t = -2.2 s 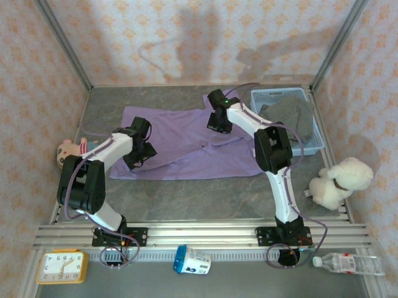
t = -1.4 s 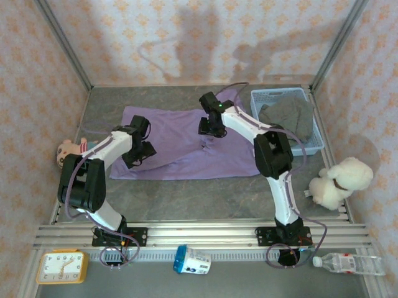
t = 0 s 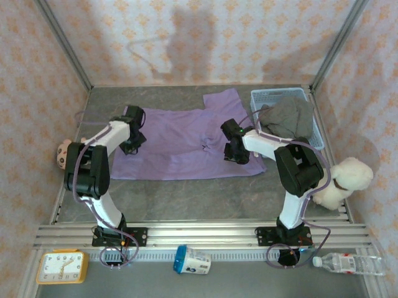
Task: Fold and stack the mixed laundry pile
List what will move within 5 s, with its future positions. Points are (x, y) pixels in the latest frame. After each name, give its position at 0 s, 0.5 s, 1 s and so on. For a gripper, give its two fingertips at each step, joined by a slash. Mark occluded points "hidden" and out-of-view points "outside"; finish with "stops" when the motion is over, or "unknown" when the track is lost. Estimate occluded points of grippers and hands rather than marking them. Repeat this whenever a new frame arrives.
purple T-shirt: (189, 142) (189, 142) (188, 145) (184, 155) (182, 158) (182, 158) (182, 158) (182, 158) (183, 158) (183, 159) (181, 166)
robot's left gripper: (132, 148)/(132, 148) (134, 141)/(134, 141) (141, 163)/(141, 163) (134, 181)/(134, 181) (131, 143)/(138, 138) (125, 131)/(135, 124) (115, 124)/(125, 116) (114, 126)/(122, 119) (120, 126)/(120, 125) (117, 127)/(117, 127) (114, 142)/(114, 142)
robot's right gripper: (230, 159)/(238, 161) (231, 159)/(239, 160) (232, 156)/(241, 158) (224, 173)/(235, 175) (224, 128)/(236, 132) (225, 107)/(236, 110) (230, 108)/(230, 108) (228, 108)/(228, 108) (228, 105)/(228, 105) (235, 100)/(235, 100) (243, 134)/(243, 134)

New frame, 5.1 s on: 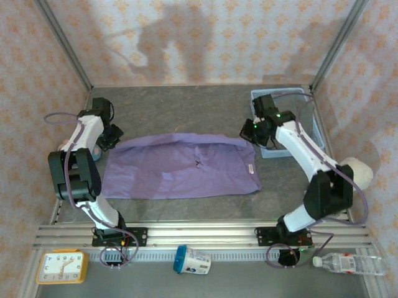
purple T-shirt: (181, 166) (181, 168) (181, 170) (181, 171) (181, 172) (182, 174) (182, 174) (179, 175) (175, 176) stops
robot's left gripper: (114, 145)/(114, 145) (108, 157)/(120, 147) (134, 165)/(146, 155) (133, 174)/(145, 163) (134, 173)/(145, 163) (133, 158)/(145, 148) (139, 155)/(145, 150) (128, 165)/(133, 160) (130, 156)/(138, 150) (134, 168)/(142, 162) (134, 168)/(143, 163)
robot's right gripper: (245, 138)/(245, 138) (244, 152)/(254, 157) (224, 140)/(233, 144) (224, 143)/(224, 143) (229, 168)/(229, 168) (226, 170)/(240, 172) (233, 152)/(241, 155) (243, 148)/(250, 153) (230, 148)/(236, 150) (237, 156)/(243, 158) (246, 158)/(248, 159)

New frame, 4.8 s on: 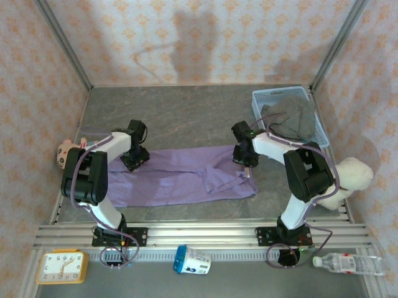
purple T-shirt: (175, 176) (175, 176) (175, 176) (175, 176) (175, 177) (175, 177) (175, 173) (177, 154) (178, 151) (178, 151) (195, 148)
robot's left gripper: (134, 168)/(142, 162) (135, 167)/(143, 162) (135, 167)/(143, 162) (135, 167)/(144, 162) (135, 167)/(145, 161) (142, 159)/(152, 152) (150, 165)/(158, 160) (166, 159)/(173, 156) (157, 143)/(157, 143) (153, 158)/(153, 158) (183, 167)/(183, 167)
robot's right gripper: (241, 162)/(243, 163) (252, 159)/(252, 159) (236, 169)/(243, 171) (246, 176)/(246, 176) (249, 186)/(253, 188) (227, 172)/(233, 173) (228, 170)/(234, 171) (222, 119)/(228, 121) (215, 126)/(221, 129) (214, 130)/(218, 135) (209, 109)/(213, 113)

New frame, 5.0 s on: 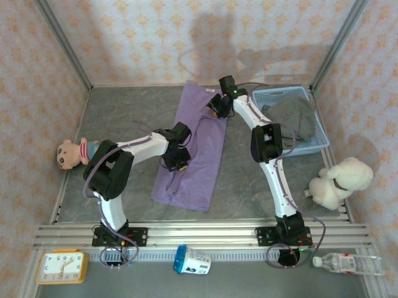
purple T-shirt: (195, 148) (195, 148) (194, 146) (193, 143) (193, 142) (194, 142) (194, 142) (194, 142) (194, 142) (194, 142) (195, 138)
robot's left gripper: (183, 167)/(183, 167) (187, 146)/(187, 146) (185, 177)/(185, 177) (205, 171)/(205, 171) (177, 177)/(177, 177) (191, 191)/(191, 191) (173, 173)/(186, 171) (153, 193)/(162, 190) (154, 197)/(161, 195) (160, 194)/(163, 193) (164, 188)/(164, 188)
robot's right gripper: (209, 109)/(213, 113) (215, 116)/(221, 121) (215, 119)/(219, 122) (209, 109)/(215, 114) (216, 120)/(223, 124) (229, 144)/(237, 148) (221, 161)/(231, 166) (209, 192)/(220, 195) (208, 196)/(212, 197) (208, 196)/(209, 196) (210, 194)/(210, 194)

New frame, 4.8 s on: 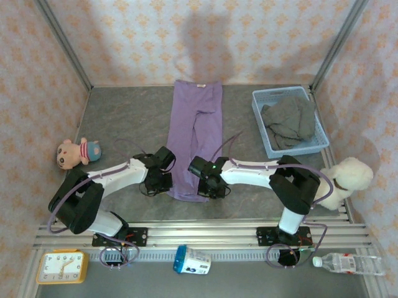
purple T-shirt: (195, 141) (196, 133) (197, 122) (199, 119) (200, 119) (199, 121) (196, 136) (193, 150) stops
robot's left gripper: (165, 190)/(165, 190) (164, 172)/(164, 172) (165, 143)/(165, 143) (179, 122)/(179, 121) (168, 128)/(178, 122) (181, 142)/(188, 139) (175, 160)/(181, 157) (159, 185)/(169, 181) (154, 185)/(165, 181) (154, 186)/(165, 182) (155, 188)/(164, 185)
robot's right gripper: (208, 195)/(209, 196) (207, 178)/(207, 178) (214, 140)/(214, 140) (212, 119)/(216, 122) (214, 109)/(222, 114) (213, 142)/(219, 145) (214, 153)/(220, 156) (205, 182)/(213, 184) (212, 185)/(222, 188) (217, 188)/(217, 188) (217, 188)/(217, 188)

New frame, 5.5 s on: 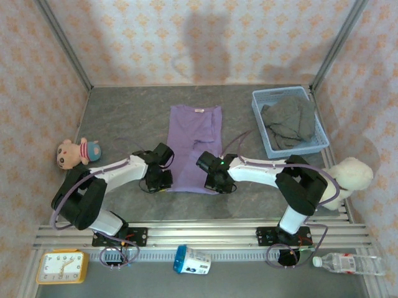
purple T-shirt: (194, 150) (194, 154) (194, 154) (195, 140) (195, 136) (195, 138) (194, 141) (194, 144) (194, 147) (195, 149) (195, 150)
robot's left gripper: (166, 188)/(167, 187) (162, 192)/(162, 192) (160, 185)/(160, 185) (167, 137)/(167, 137) (173, 117)/(191, 109) (169, 131)/(182, 125) (171, 149)/(178, 146) (164, 142)/(176, 139) (166, 137)/(179, 134) (167, 136)/(174, 135) (164, 134)/(169, 132)
robot's right gripper: (217, 188)/(217, 188) (216, 193)/(216, 193) (207, 190)/(207, 190) (215, 143)/(215, 143) (219, 99)/(228, 108) (212, 119)/(215, 121) (220, 125)/(222, 127) (214, 158)/(216, 160) (214, 157)/(222, 160) (214, 159)/(221, 161) (215, 160)/(216, 160)

